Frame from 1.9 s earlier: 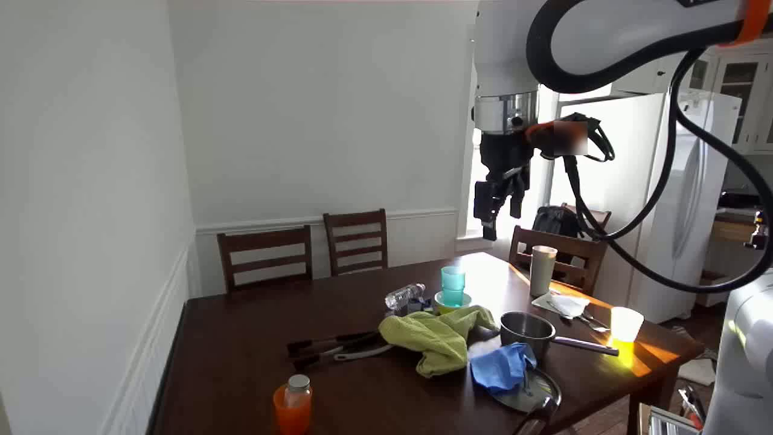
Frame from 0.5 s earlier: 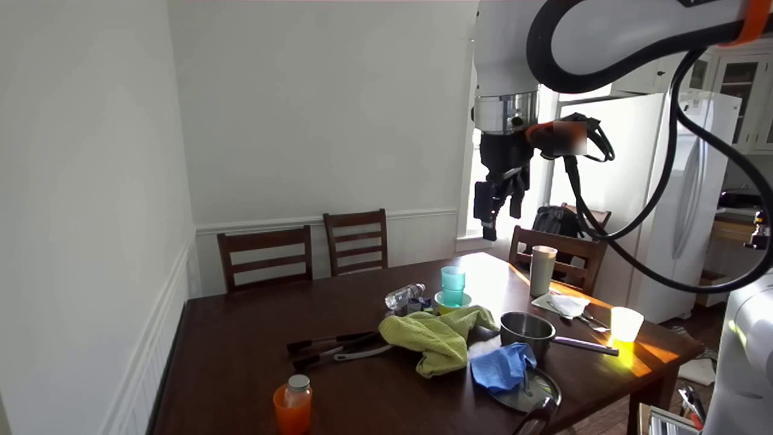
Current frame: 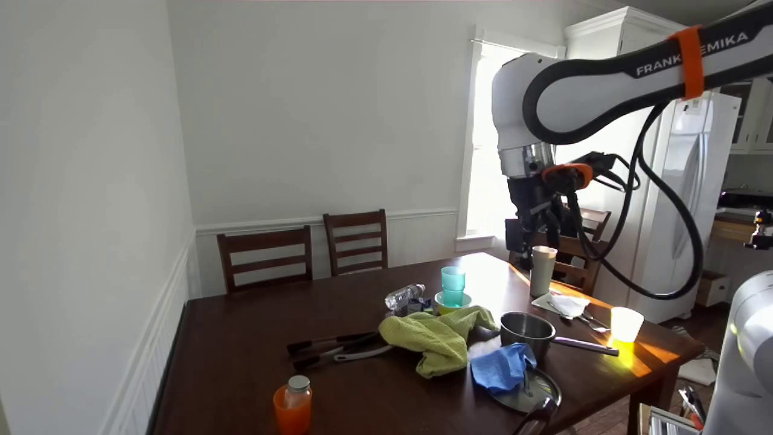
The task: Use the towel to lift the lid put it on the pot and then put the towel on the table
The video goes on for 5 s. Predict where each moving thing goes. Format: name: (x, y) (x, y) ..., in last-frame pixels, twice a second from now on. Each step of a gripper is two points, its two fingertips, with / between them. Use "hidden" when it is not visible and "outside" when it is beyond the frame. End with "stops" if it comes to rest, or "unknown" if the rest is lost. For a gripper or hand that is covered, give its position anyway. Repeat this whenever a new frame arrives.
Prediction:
gripper: (553, 246)/(527, 265) (583, 286)/(552, 299) (592, 297)/(559, 309) (592, 297)/(559, 309) (566, 292)/(535, 302) (545, 305)/(517, 313) (544, 330)/(517, 339) (544, 333)/(517, 342) (538, 344)/(511, 352) (535, 358)/(506, 365) (526, 365)/(497, 370)

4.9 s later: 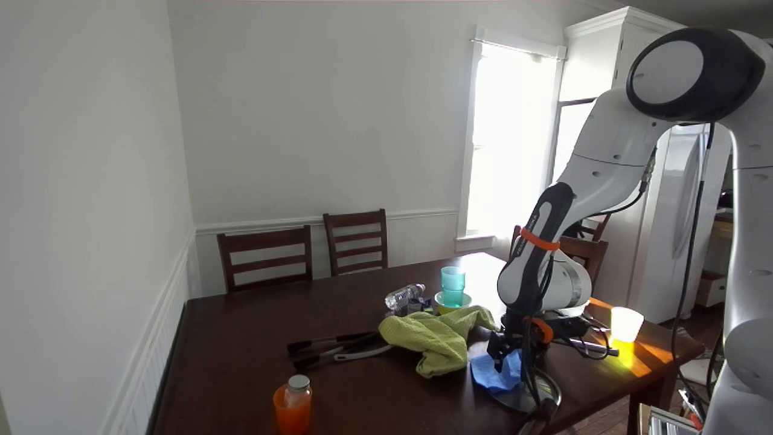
blue towel: (502, 367) (500, 368) (499, 367) (498, 363) (497, 352) (497, 341) (496, 333) (503, 320) (513, 312) (514, 313) (519, 304)
metal pot lid: (523, 388) (523, 388) (523, 388) (518, 387) (518, 374) (517, 360) (518, 351) (526, 338) (534, 331) (536, 331) (536, 322)
gripper: (528, 365)/(498, 369) (527, 370)/(498, 375) (526, 376)/(503, 380) (515, 375)/(507, 376) (513, 374)/(510, 374) (514, 352)/(510, 352) (513, 340)/(510, 340) (518, 327)/(515, 328) (532, 319)/(529, 320) (532, 320)/(529, 321) (535, 312)/(531, 312)

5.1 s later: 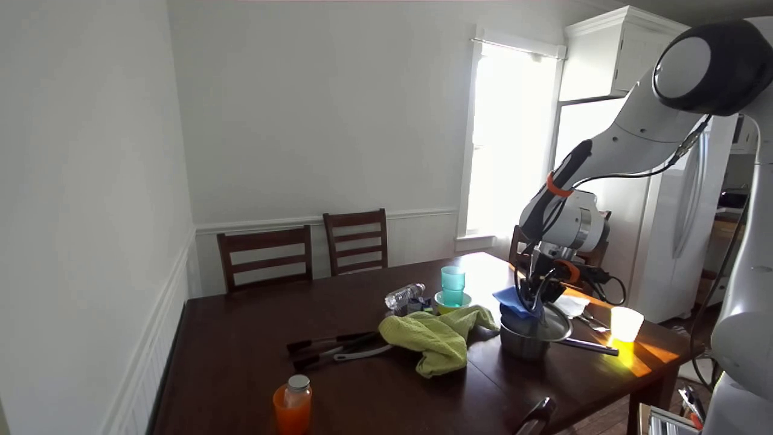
gripper: (535, 311)/(531, 311) (533, 314)/(530, 313) (528, 317)/(525, 316) (525, 318)/(522, 317) (530, 316)/(516, 315) (538, 313)/(513, 311) (542, 297)/(517, 297) (536, 292)/(511, 293) (528, 300)/(513, 301) (521, 302)/(520, 302) (520, 301)/(520, 301)

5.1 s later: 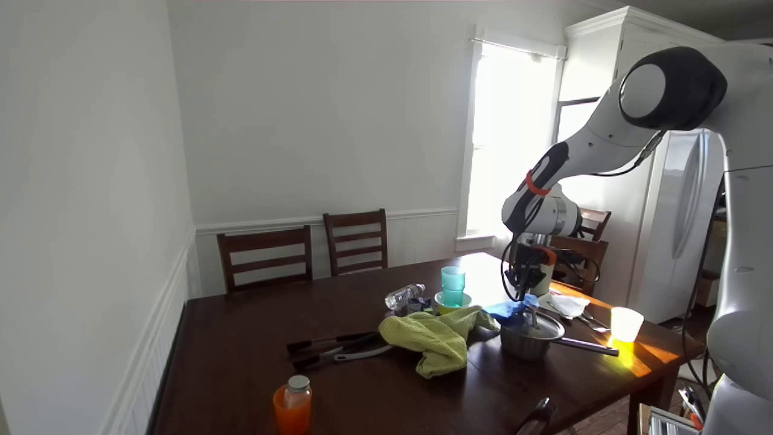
blue towel: (511, 311) (511, 311) (511, 311) (511, 311) (511, 311) (512, 312) (506, 309) (500, 305) (494, 302) (486, 330) (488, 335)
gripper: (520, 299)/(520, 299) (522, 292)/(519, 292) (536, 290)/(520, 291) (540, 296)/(518, 297) (533, 300)/(524, 301) (529, 300)/(528, 300) (524, 291)/(524, 291) (509, 275)/(509, 275) (498, 277)/(498, 277) (488, 299)/(488, 299) (485, 314)/(485, 314)

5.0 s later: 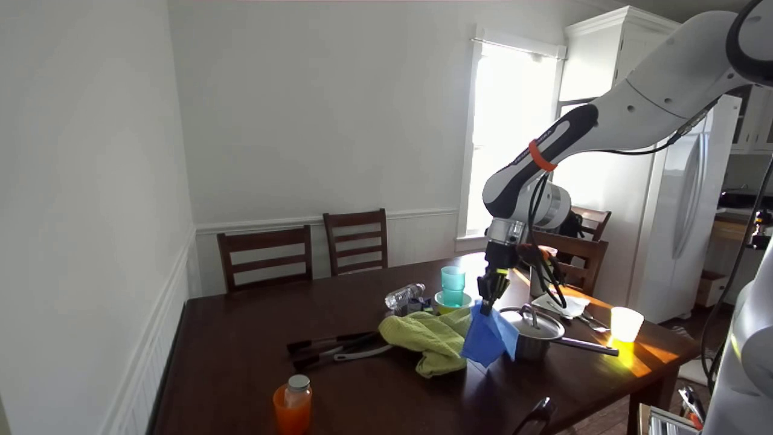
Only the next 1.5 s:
blue towel: (488, 335) (509, 372) (529, 388) (529, 388)
gripper: (485, 314)/(485, 314) (491, 318)/(484, 319) (509, 300)/(493, 304) (550, 280)/(531, 286)

